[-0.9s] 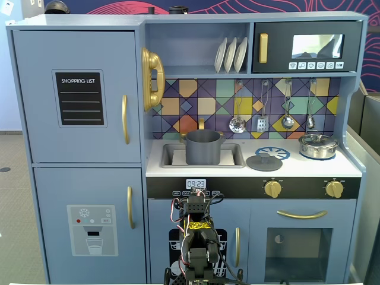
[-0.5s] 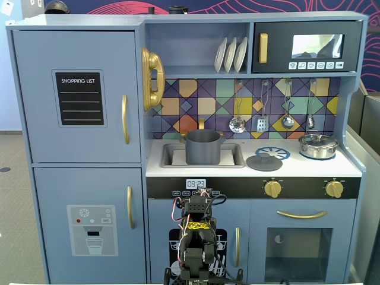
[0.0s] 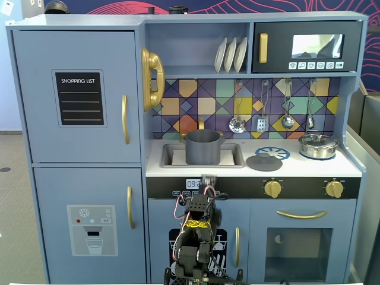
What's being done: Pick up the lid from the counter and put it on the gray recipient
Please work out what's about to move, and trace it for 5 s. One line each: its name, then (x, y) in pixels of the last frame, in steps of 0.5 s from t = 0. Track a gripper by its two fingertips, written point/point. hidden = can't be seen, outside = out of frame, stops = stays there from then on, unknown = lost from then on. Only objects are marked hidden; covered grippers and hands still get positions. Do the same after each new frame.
gray pot lid: (264, 162) (264, 162) (264, 162) (264, 162) (264, 162) (265, 162) (266, 163) (268, 161) (251, 139) (220, 123) (203, 126)
black robot gripper: (210, 206)/(213, 206) (213, 173)/(216, 173) (221, 159)/(234, 158) (240, 153)/(255, 152) (251, 156)/(266, 155) (255, 157)/(268, 156) (260, 157)/(269, 157) (263, 156)/(271, 156) (246, 134)/(254, 134) (216, 119)/(223, 119) (199, 121)/(207, 121)

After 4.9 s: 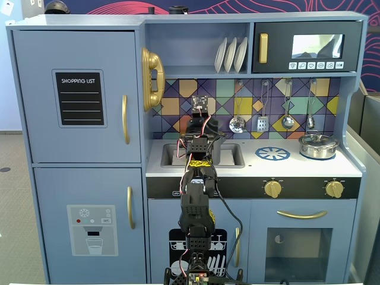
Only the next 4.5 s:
gray pot lid: (204, 125) (202, 129) (202, 134) stops
black robot gripper: (199, 120)/(207, 120) (198, 123)/(206, 123) (199, 128)/(207, 128) (200, 129)/(209, 129) (201, 129)/(212, 129) (200, 129)/(213, 129) (198, 157)/(208, 157) (197, 193)/(202, 193) (199, 212)/(202, 212) (199, 215)/(202, 215)

